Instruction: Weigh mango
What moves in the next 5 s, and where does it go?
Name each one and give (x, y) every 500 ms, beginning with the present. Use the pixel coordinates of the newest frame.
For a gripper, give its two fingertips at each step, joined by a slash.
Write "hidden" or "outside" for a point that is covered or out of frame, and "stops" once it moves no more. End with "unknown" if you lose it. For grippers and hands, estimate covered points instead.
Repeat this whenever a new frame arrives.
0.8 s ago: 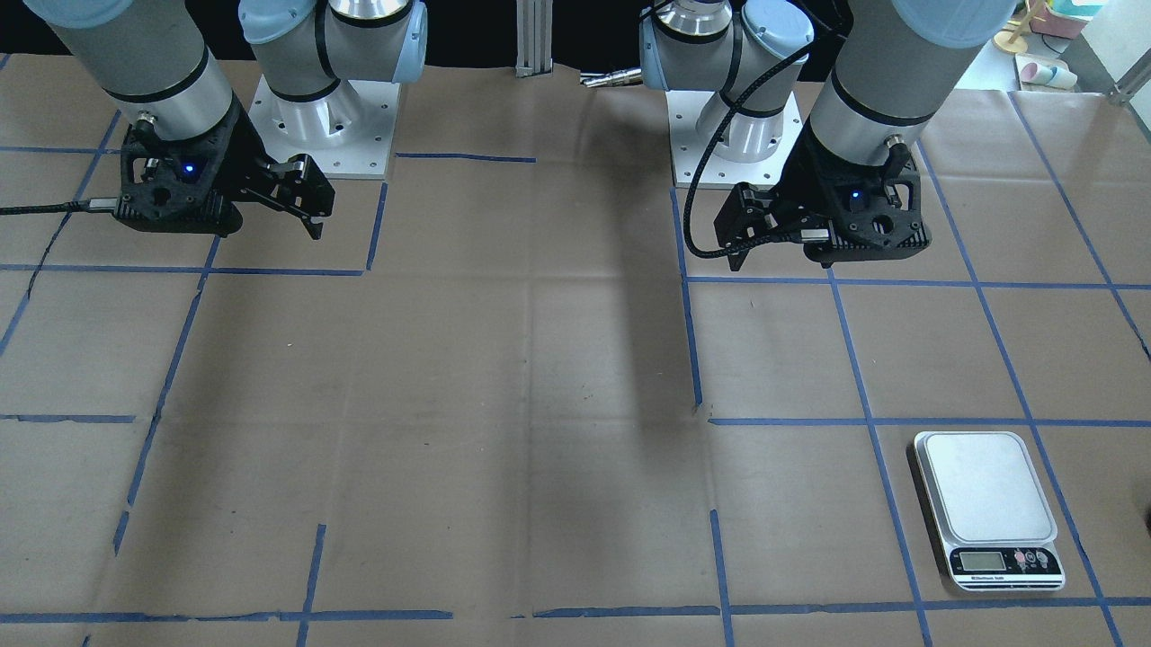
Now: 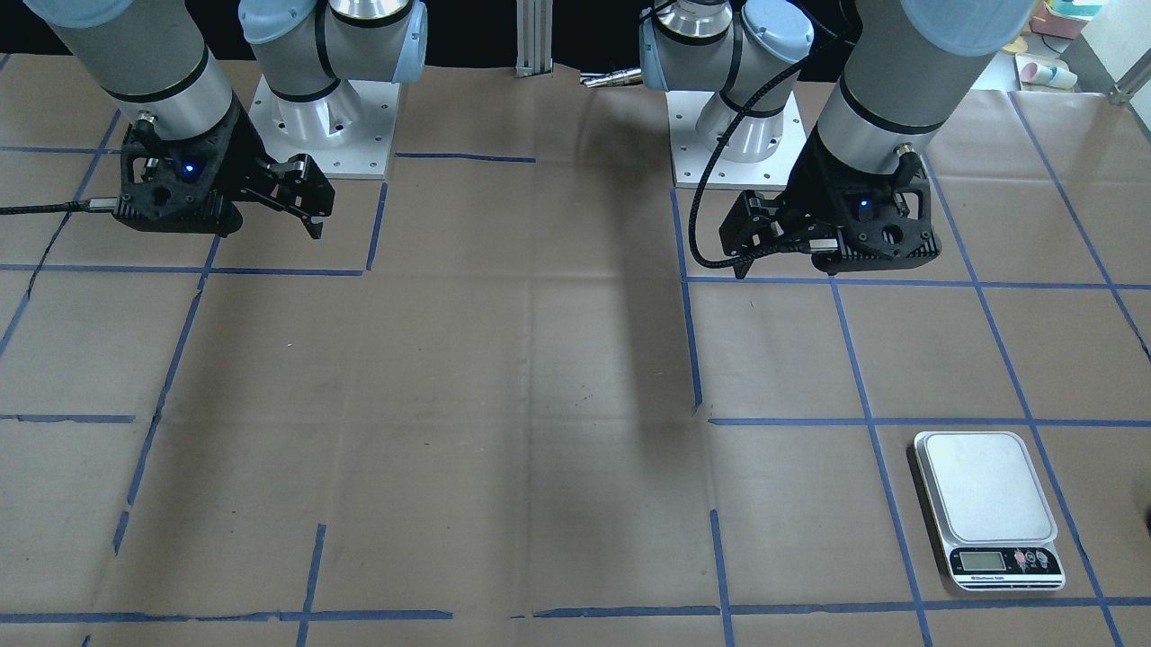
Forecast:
robot's left gripper: (823, 270)/(741, 272) (899, 292)/(820, 299) (1134, 360)/(1060, 367) outside outside outside outside outside/(1149, 540) outside outside (1124, 476)/(1084, 486)

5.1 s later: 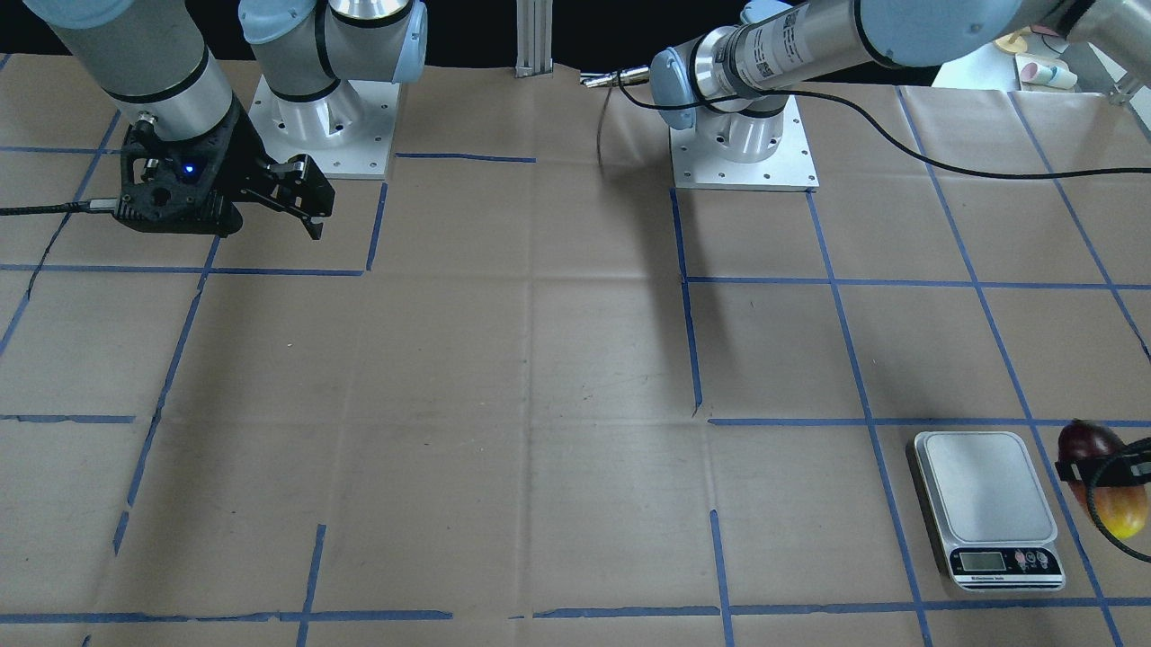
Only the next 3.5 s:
red-yellow mango: (1104, 480) (1062, 488) (1021, 496) stops
robot's left gripper: (1104, 465)/(1063, 475) (1049, 475)/(1006, 483) (1022, 481)/(981, 490) (1054, 476)/(991, 488) (1050, 423)/(978, 438) (904, 357)/(825, 377) (816, 300)/(732, 314) (802, 279)/(719, 283)

